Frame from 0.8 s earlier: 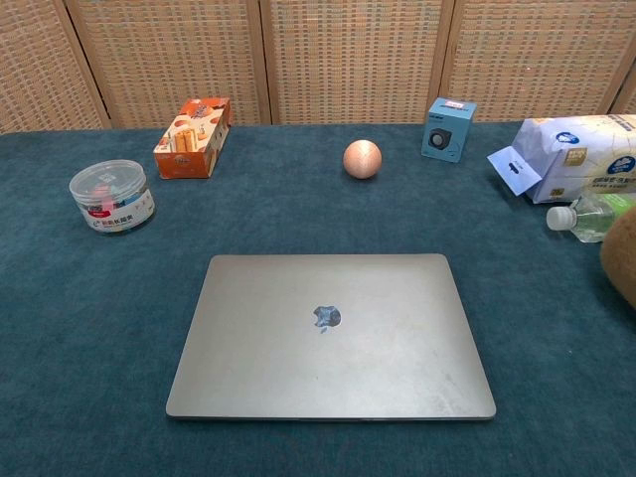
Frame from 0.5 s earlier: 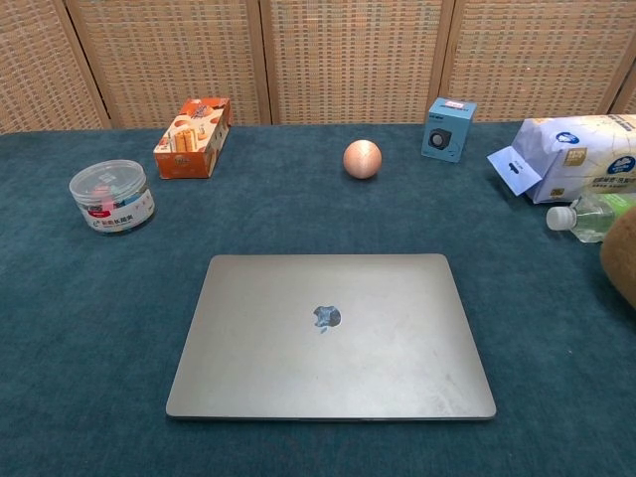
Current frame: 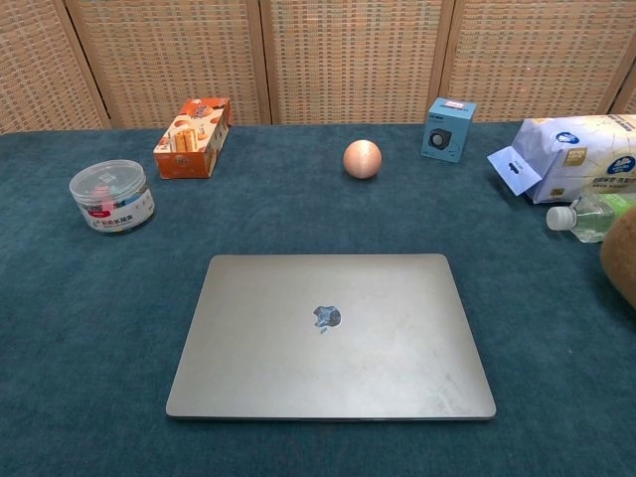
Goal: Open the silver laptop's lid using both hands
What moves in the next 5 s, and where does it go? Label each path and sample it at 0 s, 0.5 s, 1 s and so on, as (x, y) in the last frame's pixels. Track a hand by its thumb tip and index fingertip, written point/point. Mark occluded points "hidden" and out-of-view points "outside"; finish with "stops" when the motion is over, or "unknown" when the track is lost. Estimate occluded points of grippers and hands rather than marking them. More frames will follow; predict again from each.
silver laptop: (330, 339) (330, 339) (330, 339) (330, 339) (330, 339) (330, 338) (331, 334) (337, 318) (347, 287) (350, 277) (348, 279)
left robot hand: outside (183, 435)/(310, 301) (242, 439)/(367, 317) (300, 434)/(420, 325) (318, 430)/(433, 322) (326, 429)/(438, 320) (329, 419)/(441, 312) (341, 383)/(437, 296) (356, 303)/(439, 226) (359, 252)/(427, 186) (350, 237)/(415, 178)

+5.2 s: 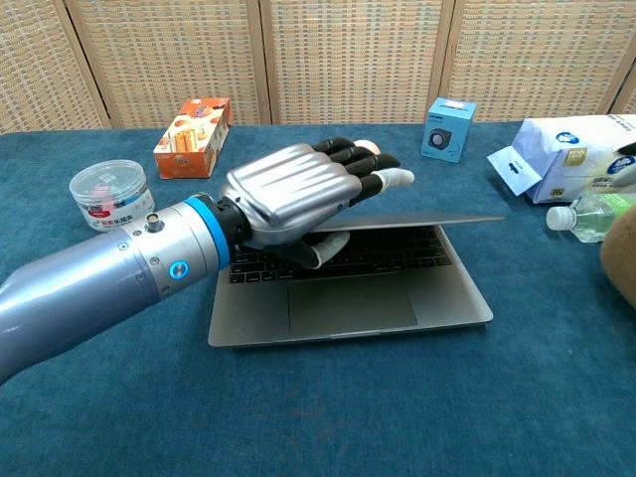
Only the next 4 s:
silver laptop: (347, 279) (345, 271) (345, 269) (345, 268) (344, 263) (341, 235) (339, 212) (337, 206) (337, 206)
left robot hand: (347, 235)/(412, 177) (342, 213)/(408, 156) (339, 210)/(404, 154) (345, 209)/(411, 151) (338, 199)/(402, 142) (338, 152)/(396, 95) (330, 108)/(381, 55) (325, 82)/(369, 32) (345, 60)/(395, 2)
right robot hand: (634, 214)/(613, 184) (629, 254)/(544, 254) (556, 286)/(483, 300) (503, 300)/(437, 316) (482, 314)/(426, 333) (481, 317)/(425, 335) (481, 319)/(424, 339) (482, 316)/(426, 336) (487, 284)/(421, 302)

